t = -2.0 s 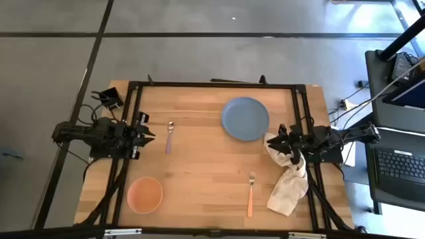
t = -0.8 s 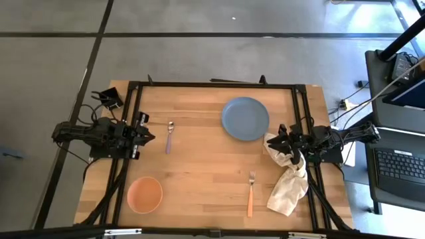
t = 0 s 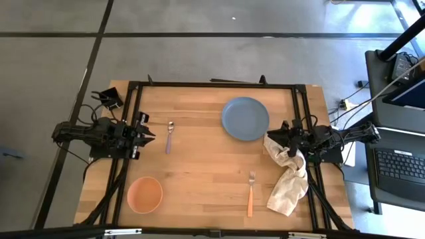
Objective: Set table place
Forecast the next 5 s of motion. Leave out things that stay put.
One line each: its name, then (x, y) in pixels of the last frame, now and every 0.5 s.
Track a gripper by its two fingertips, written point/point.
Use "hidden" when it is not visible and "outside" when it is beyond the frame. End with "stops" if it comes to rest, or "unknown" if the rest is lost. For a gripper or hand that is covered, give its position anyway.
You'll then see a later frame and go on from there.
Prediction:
robot's left gripper: (154, 136)/(154, 139) (154, 135)/(154, 139) (141, 127)/(141, 129) (131, 120)/(130, 121) (115, 107)/(115, 108) (121, 101)/(120, 106) stops
robot's right gripper: (268, 136)/(267, 133) (271, 131)/(270, 129) (304, 111)/(301, 108) (314, 98)/(313, 92) (255, 122)/(256, 117) (243, 128)/(245, 123) (236, 135)/(238, 131) (233, 138)/(236, 135) stops

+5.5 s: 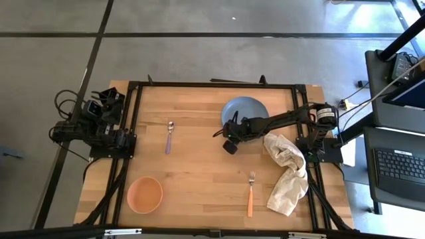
blue plate: (245, 118) (226, 118) (201, 119) (209, 139) (207, 147) stops
robot's left gripper: (122, 99)/(120, 104) (122, 98)/(121, 103) (123, 97)/(121, 102) (130, 100)/(129, 106) (132, 101)/(131, 107) (134, 102)/(133, 107) (134, 102)/(133, 107) (135, 103)/(133, 107) (153, 129)/(149, 131) (159, 133)/(156, 136) (153, 145)/(151, 148)
robot's right gripper: (231, 137)/(233, 135) (224, 135)/(224, 135) (208, 142)/(208, 142) (220, 160)/(220, 160) (215, 169)/(215, 169) (214, 173)/(214, 172) (212, 176)/(211, 172) (211, 180)/(210, 175) (212, 164)/(211, 159) (213, 170)/(212, 164) (211, 171)/(213, 166)

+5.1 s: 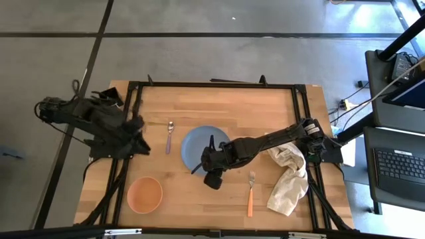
orange bowl: (145, 195) (145, 195) (145, 195) (145, 195) (145, 195) (145, 195) (145, 195) (145, 195) (150, 194) (170, 178) (190, 159)
robot's left gripper: (151, 152)/(149, 155) (145, 172)/(144, 174) (149, 176)/(146, 182) (150, 176)/(149, 182) (152, 176)/(150, 181) (154, 176)/(152, 181) (156, 178)/(154, 183) (154, 179)/(152, 184) (153, 179)/(153, 179) (176, 163)/(176, 164) (198, 141)/(198, 141)
robot's right gripper: (210, 172)/(212, 167) (195, 174)/(197, 169) (190, 174)/(193, 170) (189, 177)/(191, 173) (189, 177)/(191, 173) (189, 177)/(191, 173) (189, 177)/(191, 173) (189, 177)/(191, 173) (181, 189)/(182, 185) (181, 205)/(177, 198) (186, 208)/(180, 201)

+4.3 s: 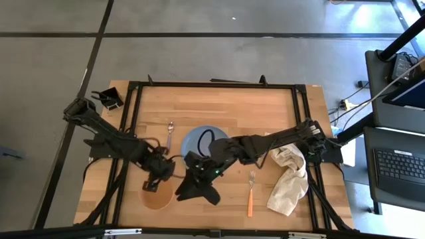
orange bowl: (157, 191) (190, 159) hidden hidden hidden (209, 147) stops
robot's left gripper: (164, 175)/(164, 175) (190, 143)/(190, 144) (200, 139)/(200, 139) (201, 136)/(201, 137) (206, 134)/(206, 137) (213, 130)/(214, 135) (212, 126)/(213, 130) (191, 136)/(192, 139) (174, 149)/(175, 153) stops
robot's right gripper: (178, 201)/(176, 196) (186, 209)/(180, 201) (174, 189)/(171, 182) (169, 166)/(170, 159) (170, 166)/(170, 159) (171, 168)/(172, 161) (178, 191)/(176, 184) (199, 219)/(194, 212) (199, 182)/(201, 177) (239, 194)/(245, 192) (246, 203)/(252, 203)

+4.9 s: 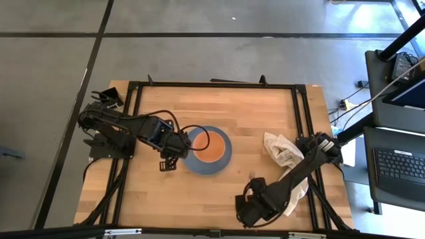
robot's right gripper: (255, 204)/(261, 204) (243, 202)/(247, 202) (247, 200)/(252, 199) (247, 197)/(253, 197) (248, 195)/(254, 195) (246, 193)/(252, 193) (246, 184)/(251, 184) (247, 190)/(252, 190) (248, 194)/(254, 194) (251, 194)/(252, 194) (246, 184)/(248, 184)

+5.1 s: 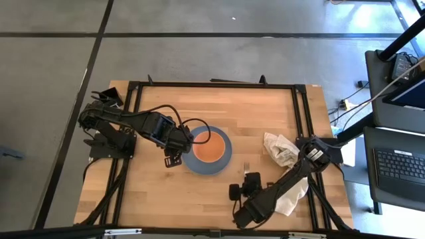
fork with orange handle: (248, 186) (246, 176) (244, 166) (242, 155) stops
robot's left gripper: (175, 143)/(176, 149) (174, 143)/(175, 149) (172, 144)/(174, 150) (170, 146)/(171, 152) (170, 146)/(171, 152) (170, 146)/(171, 152) (171, 144)/(172, 150) (170, 144)/(173, 150) (154, 144)/(159, 147) (165, 143)/(170, 144) (166, 143)/(171, 144)
robot's right gripper: (247, 182)/(249, 182) (240, 174)/(241, 174) (238, 160)/(239, 160) (242, 152)/(243, 152) (243, 156)/(244, 156) (242, 154)/(245, 154) (243, 153)/(249, 152) (233, 146)/(241, 144) (219, 147)/(225, 141) stops

